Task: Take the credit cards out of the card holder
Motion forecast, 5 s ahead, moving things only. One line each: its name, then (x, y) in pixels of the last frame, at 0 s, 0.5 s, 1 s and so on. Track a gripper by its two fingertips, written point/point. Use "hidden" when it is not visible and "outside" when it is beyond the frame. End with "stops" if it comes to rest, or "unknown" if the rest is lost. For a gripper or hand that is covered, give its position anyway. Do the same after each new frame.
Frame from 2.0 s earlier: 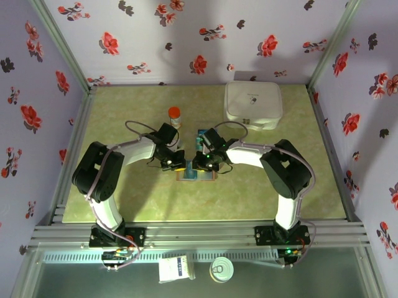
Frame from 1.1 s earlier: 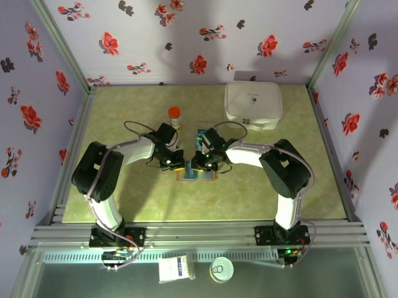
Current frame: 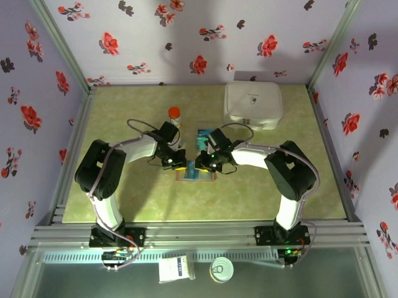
blue credit card: (192, 169) (192, 169) (193, 169) (199, 169) (205, 148) (209, 133) (208, 130) (207, 132) (206, 133) (206, 133) hidden
robot's left gripper: (185, 167)/(185, 167) (185, 168)/(185, 168) (185, 168)/(185, 168) (184, 168)/(184, 168) (182, 168)/(182, 168) (181, 166)/(181, 166) (178, 166)/(179, 165) (178, 166)/(178, 165) (175, 168)/(175, 168) (175, 171)/(175, 170) (175, 172)/(175, 172)
robot's right gripper: (197, 167)/(201, 169) (195, 167)/(197, 168) (198, 166)/(198, 166) (203, 165)/(204, 165) (206, 146)/(207, 146) (213, 131)/(213, 131) (207, 127)/(207, 127) (209, 128)/(210, 124) (210, 128)/(213, 126) (198, 148)/(200, 147) (190, 163)/(194, 164)

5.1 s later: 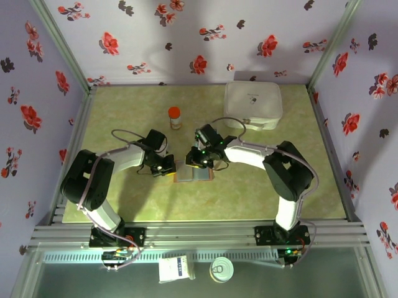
robot's left gripper: (175, 172)/(175, 172) (175, 172)/(175, 172) (174, 172)/(174, 172) (173, 168)/(173, 168) (180, 163)/(183, 162) (181, 166)/(186, 164) (184, 166)/(187, 164) (188, 162)/(192, 160) (203, 162)/(211, 159) (203, 162)/(212, 159) (186, 159)/(193, 156)
robot's right gripper: (187, 164)/(191, 165) (184, 167)/(189, 168) (189, 168)/(193, 169) (191, 167)/(194, 169) (190, 166)/(193, 168) (191, 166)/(194, 168) (190, 165)/(193, 167) (201, 153)/(205, 155) (212, 152)/(217, 154) (215, 155)/(220, 158) (201, 160)/(206, 162)

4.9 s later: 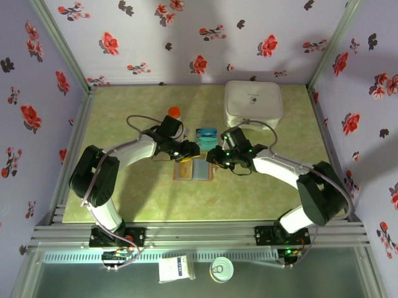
robot's left gripper: (191, 158)/(199, 155) (176, 167)/(181, 164) (178, 166)/(181, 165) (179, 167)/(180, 167) (179, 168)/(179, 168) (179, 168)/(179, 168) (178, 168)/(178, 168) (183, 167)/(183, 167) stops
robot's right gripper: (207, 159)/(212, 161) (192, 165)/(196, 166) (194, 169)/(198, 170) (190, 165)/(193, 166) (189, 166)/(192, 167) (191, 167)/(195, 168) (192, 166)/(196, 167) (192, 165)/(195, 166) (194, 167)/(198, 168) (192, 168)/(195, 169) (192, 165)/(193, 165)

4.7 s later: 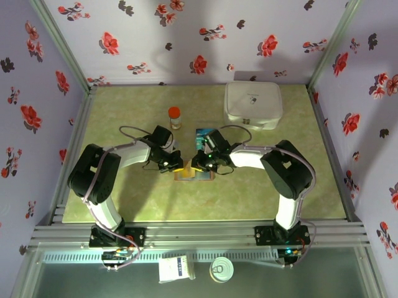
yellow credit card: (188, 169) (193, 167) (197, 161) (201, 153) (206, 141) (208, 127) (208, 122) (207, 123) stops
robot's right gripper: (192, 167)/(194, 168) (195, 165)/(195, 165) (201, 165)/(201, 165) (204, 152)/(205, 152) (208, 140)/(208, 140) (210, 123)/(210, 122) (209, 121)/(209, 120) (207, 121)/(207, 121) (206, 115)/(207, 112) (206, 120)/(206, 117) (207, 117)/(209, 114)

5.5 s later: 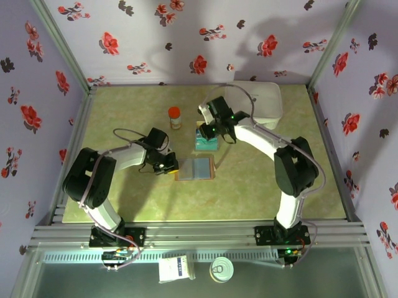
robot's left gripper: (177, 170)/(178, 170) (177, 170)/(177, 170) (176, 169)/(176, 169) (176, 170)/(176, 170) (176, 170)/(176, 170) (178, 164)/(181, 162) (179, 166)/(184, 163) (183, 166)/(186, 164) (185, 165)/(188, 163) (197, 161)/(203, 158) (204, 166)/(211, 163)
robot's right gripper: (202, 132)/(205, 130) (191, 148)/(194, 148) (186, 165)/(189, 165) (186, 167)/(190, 168) (192, 168)/(195, 169) (192, 168)/(194, 169) (193, 168)/(194, 169) (193, 168)/(194, 169) (193, 166)/(195, 167) (211, 150)/(214, 151) (217, 152)/(220, 153)

